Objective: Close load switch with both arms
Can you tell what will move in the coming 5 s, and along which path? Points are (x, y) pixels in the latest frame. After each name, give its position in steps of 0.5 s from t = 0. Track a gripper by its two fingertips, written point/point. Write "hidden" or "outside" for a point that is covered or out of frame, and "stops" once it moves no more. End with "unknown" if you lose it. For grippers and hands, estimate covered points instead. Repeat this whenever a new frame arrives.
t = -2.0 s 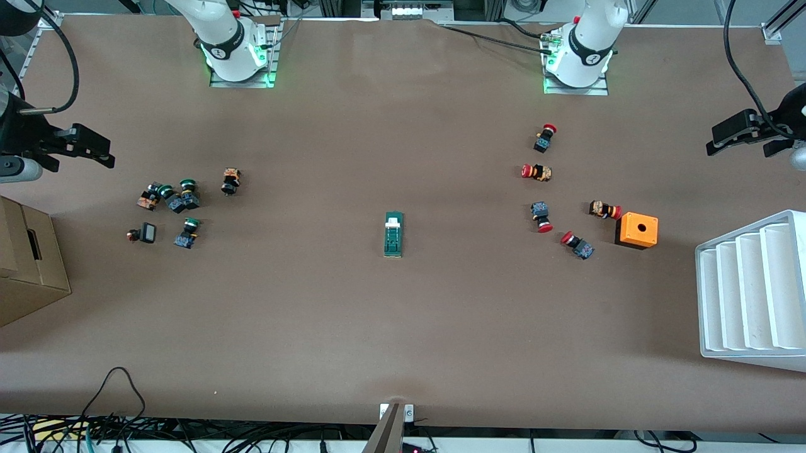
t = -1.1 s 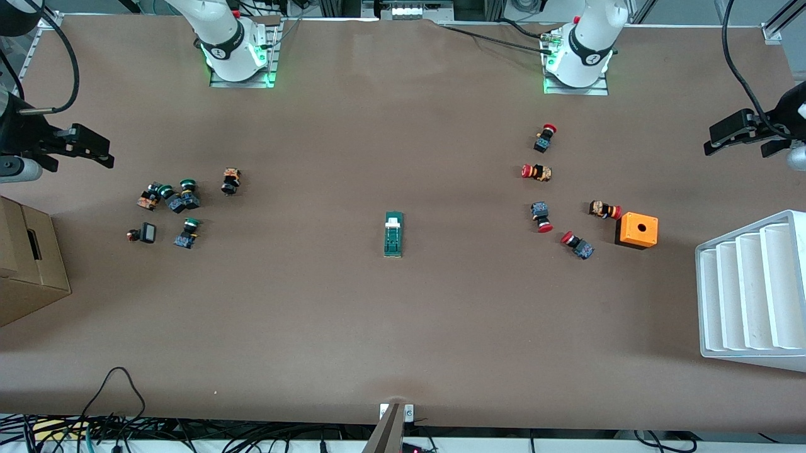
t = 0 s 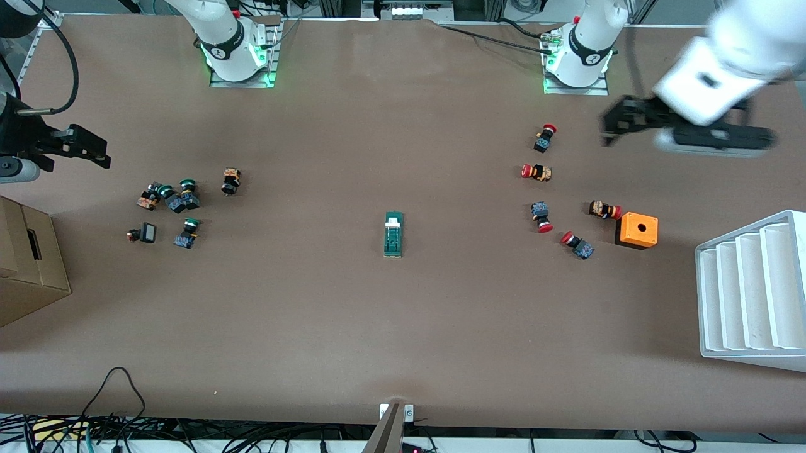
robot's left gripper: (606, 142)/(660, 145) (499, 150)/(549, 153) (429, 173)/(475, 173) (391, 184)/(431, 180) (375, 190)/(409, 188) (379, 201)/(412, 200) (376, 210)/(408, 211) (379, 220)/(411, 222) (375, 217)/(407, 220) (379, 221)/(406, 223) (386, 225)/(403, 226)
robot's right gripper: (56, 167)/(108, 164) (51, 167)/(102, 165) (43, 186)/(92, 184) (78, 260)/(119, 259) (138, 291)/(168, 303) (232, 289)/(253, 316) (295, 273)/(310, 305) (342, 258)/(352, 291) (370, 250)/(378, 274) (383, 238)/(389, 257) (389, 225)/(394, 244)

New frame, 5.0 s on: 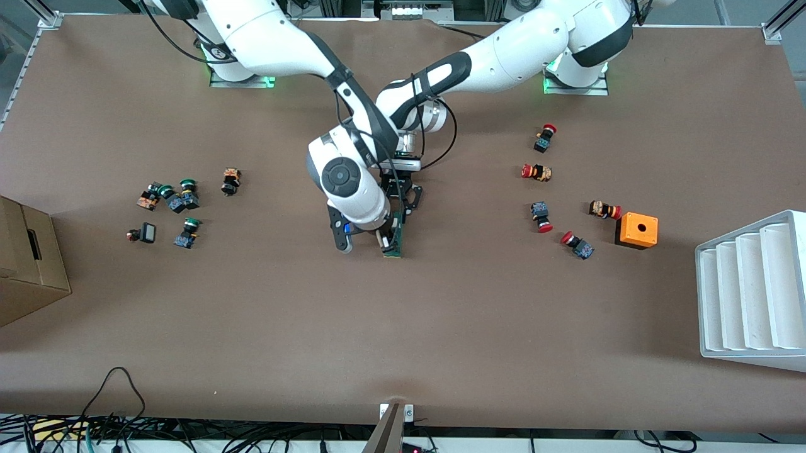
robot's right gripper: (389, 226)/(394, 244) (388, 213)/(394, 231) (394, 210)/(399, 227) (394, 210)/(399, 227) (394, 213)/(399, 230) (392, 213)/(398, 230) (392, 216)/(397, 231) (393, 219)/(397, 229) (393, 219)/(397, 229) (392, 225)/(395, 236) (392, 227)/(395, 237)

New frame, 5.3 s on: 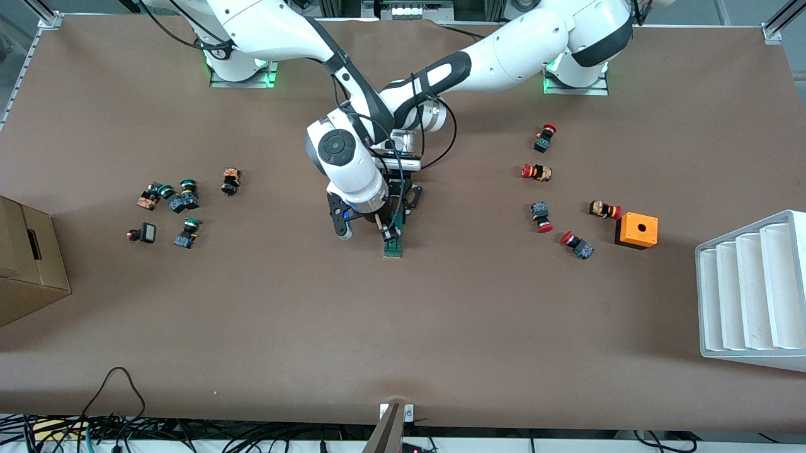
white load switch lever: (392, 230) (392, 235) (392, 238) (392, 243) (392, 248) stops
robot's left gripper: (386, 225)/(403, 226) (386, 225)/(403, 226) (386, 225)/(403, 226) (386, 225)/(403, 226) (386, 225)/(403, 226) (386, 225)/(403, 226) (386, 225)/(403, 226) (387, 225)/(403, 226) (385, 226)/(406, 227) (375, 222)/(407, 225) (370, 217)/(403, 218)
robot's right gripper: (392, 228)/(395, 236) (391, 232)/(393, 239) (391, 236)/(393, 244) (391, 240)/(393, 247) (390, 247)/(393, 255) (390, 249)/(392, 257) (390, 249)/(392, 257) (354, 246)/(364, 273) (256, 225)/(279, 253) (151, 185)/(185, 198) (93, 165)/(137, 166)

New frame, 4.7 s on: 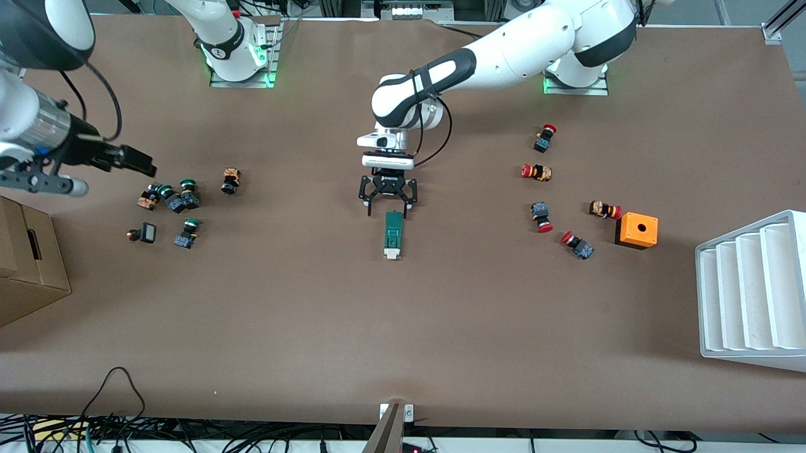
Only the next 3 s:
robot's left gripper: (371, 218)/(404, 220) (372, 214)/(405, 213) (370, 204)/(407, 202) (377, 195)/(418, 195) (432, 205)/(478, 206) (533, 195)/(582, 194) (604, 179)/(652, 175)
robot's right gripper: (112, 168)/(152, 173) (97, 174)/(142, 173) (94, 183)/(141, 182) (73, 171)/(123, 168) stops

